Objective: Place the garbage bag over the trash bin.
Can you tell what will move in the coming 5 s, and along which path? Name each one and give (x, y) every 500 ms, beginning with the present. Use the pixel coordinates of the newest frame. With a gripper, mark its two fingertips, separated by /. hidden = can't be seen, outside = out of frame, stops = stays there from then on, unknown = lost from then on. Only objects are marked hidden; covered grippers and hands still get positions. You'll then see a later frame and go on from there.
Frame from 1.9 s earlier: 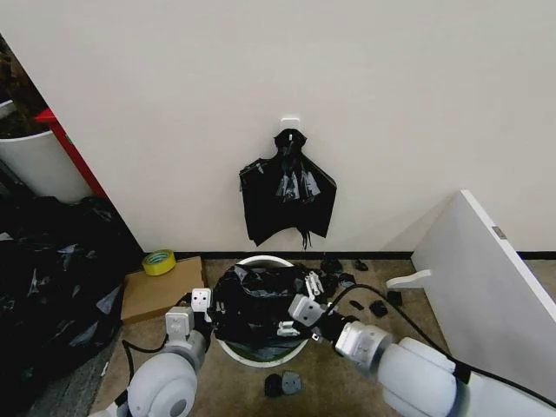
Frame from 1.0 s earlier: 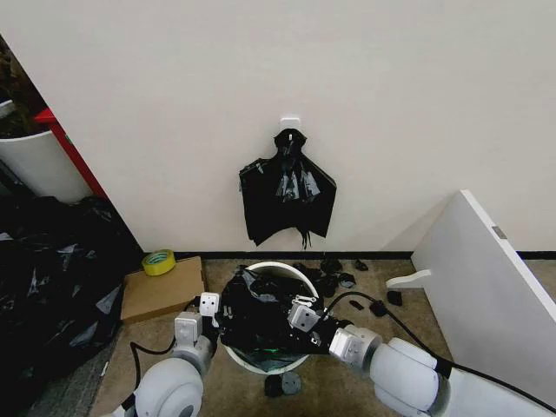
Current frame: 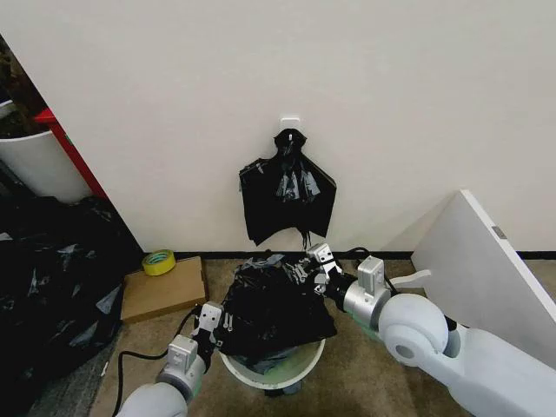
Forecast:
black garbage bag: (275, 308) (278, 314) (281, 320) (280, 319) (276, 316) (271, 310) (272, 307) (277, 303) (282, 302) (285, 307) (279, 312)
white round trash bin: (272, 333) (279, 333) (280, 335) (278, 336) (273, 334) (270, 329) (271, 326) (273, 324) (276, 322) stops
robot's right gripper: (281, 257)/(281, 257) (306, 265)/(306, 265) (318, 276)/(318, 276) (326, 261)/(317, 269) (337, 262)/(319, 278) (342, 278)/(311, 287) (327, 300)/(307, 305) (323, 306)/(320, 306) (349, 303)/(349, 303) (341, 334)/(341, 334) (327, 356)/(327, 356)

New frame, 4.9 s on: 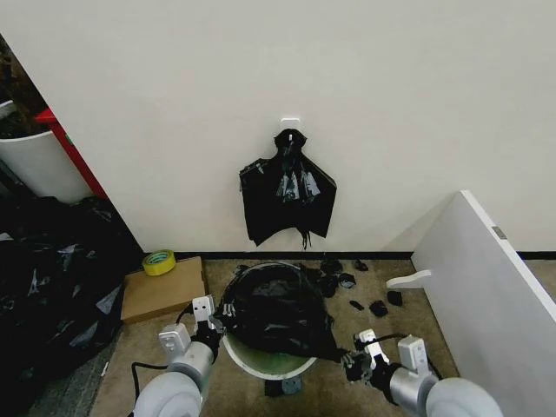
black garbage bag: (279, 313) (279, 311) (273, 298) (268, 285) (274, 289) (278, 290) (278, 292) (276, 295) (279, 293) (281, 291) (284, 291)
white round trash bin: (274, 321) (277, 315) (269, 302) (264, 291) (269, 295) (273, 299) (275, 300) (274, 300) (276, 300) (278, 300) (281, 301)
robot's right gripper: (329, 353)/(329, 353) (335, 347)/(330, 349) (364, 328)/(341, 335) (340, 325)/(306, 347) (297, 309)/(272, 340) (289, 318)/(281, 331) (284, 320)/(284, 320) (269, 329)/(269, 329) (290, 294)/(280, 307) (290, 334)/(266, 371) (295, 326)/(269, 359)

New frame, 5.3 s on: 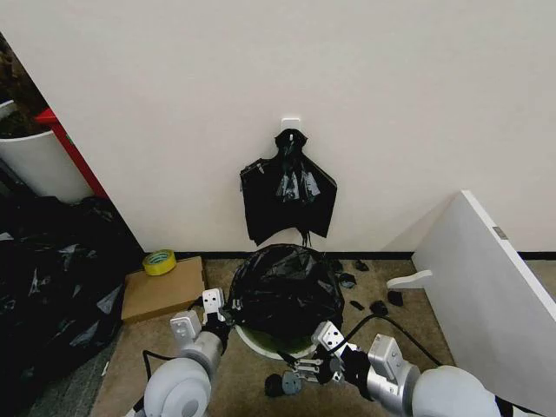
black garbage bag: (286, 292) (288, 292) (286, 296) (284, 298) (285, 296) (285, 295) (282, 291) (265, 281) (280, 292) (303, 301) (303, 307)
robot's left gripper: (242, 292)/(242, 292) (244, 290)/(244, 290) (243, 291)/(243, 291) (241, 283)/(241, 283) (242, 284)/(242, 284) (244, 289)/(244, 289) (238, 287)/(239, 287) (227, 279)/(227, 279) (237, 279)/(237, 279) (259, 280)/(259, 280) (259, 284)/(259, 284)
robot's right gripper: (299, 328)/(282, 352) (299, 336)/(297, 340) (293, 345)/(293, 345) (283, 371)/(283, 371) (297, 353)/(297, 353) (306, 352)/(306, 352) (304, 342)/(298, 351) (319, 334)/(300, 362) (314, 318)/(303, 327) (295, 303)/(295, 303) (283, 303)/(283, 303)

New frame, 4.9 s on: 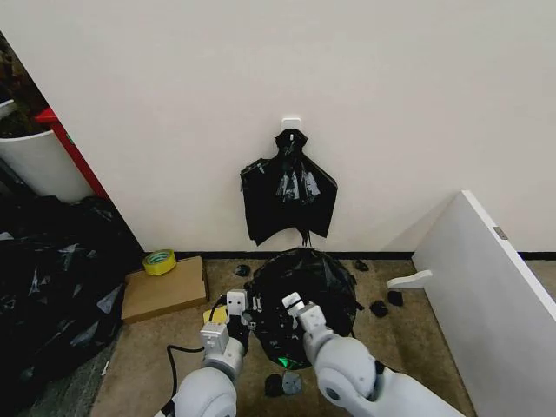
black garbage bag: (303, 307) (304, 309) (305, 309) (308, 312) (311, 314) (298, 308) (290, 304) (284, 312) (286, 312) (289, 310) (291, 309)
robot's left gripper: (259, 285)/(259, 285) (260, 286)/(260, 286) (260, 286)/(260, 286) (263, 284)/(263, 284) (263, 285)/(264, 285) (255, 286)/(255, 285) (248, 298)/(248, 298) (250, 312)/(250, 312) (240, 315)/(248, 310) (229, 299)/(254, 291) (228, 273)/(259, 272)
robot's right gripper: (282, 306)/(282, 306) (285, 288)/(285, 289) (282, 287)/(281, 287) (286, 290)/(286, 290) (287, 284)/(287, 285) (286, 288)/(282, 291) (315, 273)/(291, 285) (326, 272)/(290, 289) (325, 274)/(290, 290) (327, 270)/(291, 284) (344, 260)/(307, 268)

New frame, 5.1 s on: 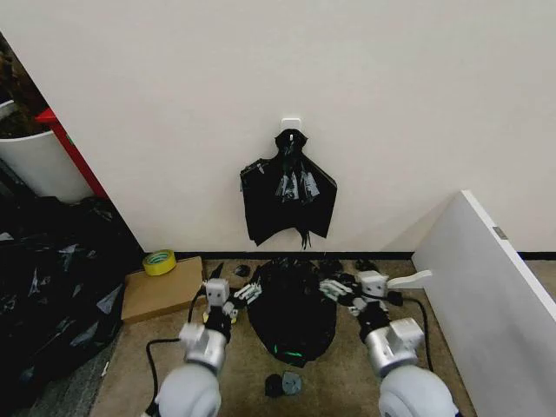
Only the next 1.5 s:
robot's left gripper: (224, 266)/(257, 267) (172, 279)/(218, 284) (176, 284)/(222, 288) unknown
robot's right gripper: (359, 257)/(322, 262) (401, 284)/(359, 285) (407, 288)/(364, 288) unknown

